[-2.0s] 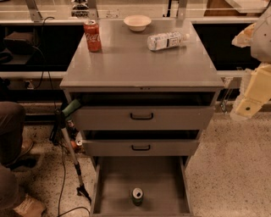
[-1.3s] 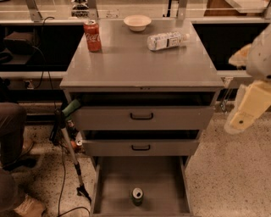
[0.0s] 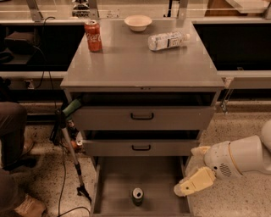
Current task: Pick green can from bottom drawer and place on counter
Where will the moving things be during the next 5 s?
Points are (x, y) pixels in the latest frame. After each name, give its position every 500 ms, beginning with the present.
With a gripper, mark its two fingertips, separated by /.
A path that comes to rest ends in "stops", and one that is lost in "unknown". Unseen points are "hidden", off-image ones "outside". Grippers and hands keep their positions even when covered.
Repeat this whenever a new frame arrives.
robot gripper: (177, 192)/(192, 151) (175, 194)/(189, 153) (168, 203)/(178, 161) (160, 210)/(169, 170) (160, 211)/(167, 174) (165, 209)/(171, 173) (170, 207)/(173, 172) (170, 209)/(172, 174) (168, 210)/(169, 174) (164, 210)/(163, 174) (155, 209)/(154, 173)

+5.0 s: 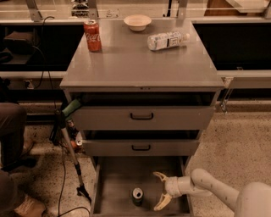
green can: (137, 197) (137, 197) (137, 197) (137, 195) (137, 194) (141, 192) (146, 191) (159, 189) (173, 185) (177, 180) (190, 166)
robot gripper: (155, 209)/(154, 173) (148, 209)/(147, 174) (142, 209)/(141, 175) (138, 205)/(137, 178) (134, 200)/(134, 181) (138, 199)/(139, 181) (143, 198)/(143, 181) (156, 196)/(155, 179) (171, 192)/(168, 174) (174, 187)/(172, 168) (186, 173)/(186, 153)

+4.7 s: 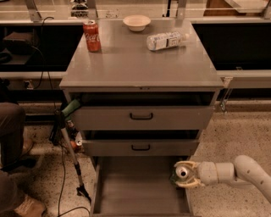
green can: (180, 176) (196, 160) (208, 148) (218, 139) (229, 129) (233, 114) (238, 100) (237, 83) (232, 64) (216, 54) (204, 49)
robot gripper: (177, 184)/(175, 164) (191, 168)/(191, 147) (202, 156)/(205, 134) (213, 146)/(217, 124) (224, 136)/(229, 113) (228, 120)/(234, 98) (232, 104)/(239, 82) (230, 87)/(239, 65) (224, 67)/(234, 46) (209, 56)/(218, 37) (197, 49)/(207, 32)

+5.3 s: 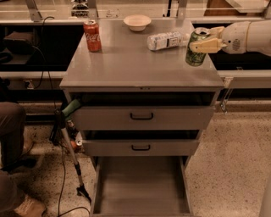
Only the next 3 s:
green can: (197, 47) (189, 47) (182, 49) (180, 50) (178, 52) stops
robot gripper: (191, 46)/(200, 31) (182, 46)/(192, 31) (176, 47)/(185, 34) (173, 49)/(183, 35) (171, 51)/(181, 37) (171, 56)/(181, 35) (176, 62)/(185, 34)

